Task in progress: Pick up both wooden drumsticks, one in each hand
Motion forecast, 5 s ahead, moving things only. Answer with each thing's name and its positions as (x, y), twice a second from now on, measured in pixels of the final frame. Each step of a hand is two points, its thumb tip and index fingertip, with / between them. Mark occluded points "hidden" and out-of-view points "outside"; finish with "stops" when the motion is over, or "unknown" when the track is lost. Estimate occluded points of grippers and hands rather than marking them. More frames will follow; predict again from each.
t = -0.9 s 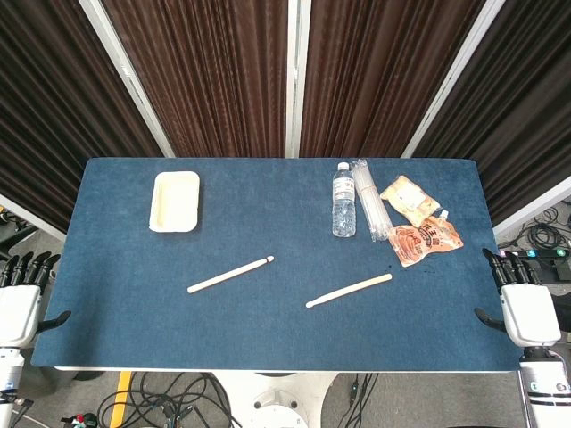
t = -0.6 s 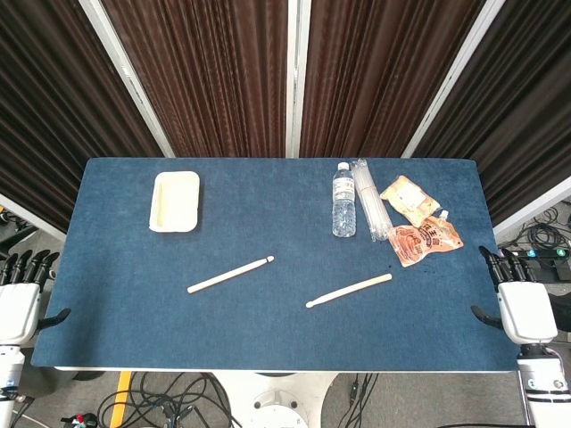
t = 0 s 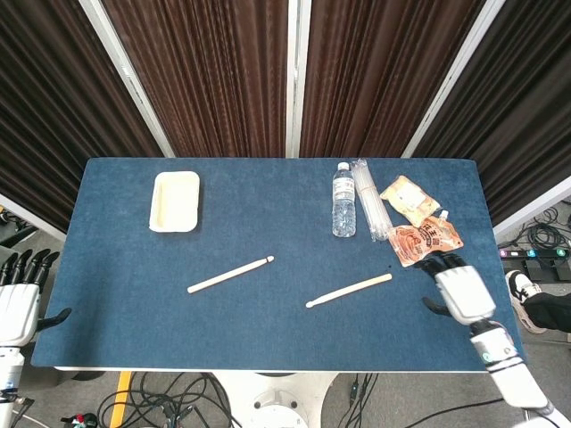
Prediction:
wooden drumstick: (349, 291) (349, 291) (349, 291) (348, 291) (350, 286) (363, 260) (390, 243) (393, 247) stops
left robot hand: (70, 309)/(59, 253) (68, 312)/(55, 255) (69, 312)/(56, 255) (68, 313)/(56, 256) (76, 307)/(68, 254) (115, 284)/(120, 242) (183, 284)/(190, 254) (212, 294)/(214, 266) (213, 292)/(211, 267) (216, 287)/(211, 269) (211, 288)/(210, 271)
right robot hand: (423, 299)/(415, 264) (380, 295)/(368, 270) (374, 291)/(362, 269) (373, 290)/(361, 270) (375, 285)/(365, 267) (395, 267)/(388, 247) (419, 251)/(417, 235) (421, 255)/(419, 239) stops

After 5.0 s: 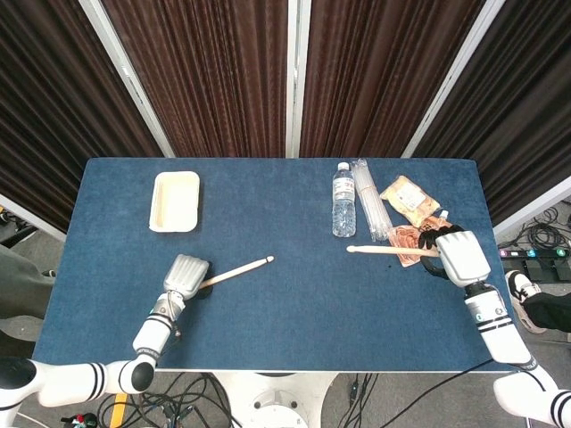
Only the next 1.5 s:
wooden drumstick: (231, 275) (230, 271) (243, 256) (287, 262)
wooden drumstick: (394, 251) (394, 252) (396, 261) (329, 280)
left robot hand: (211, 288)/(210, 271) (211, 286)/(213, 269) (219, 278)/(221, 261) (252, 287)/(263, 266)
right robot hand: (421, 259)/(419, 243) (420, 259)/(418, 244) (420, 271)/(418, 255) (349, 293)/(347, 279)

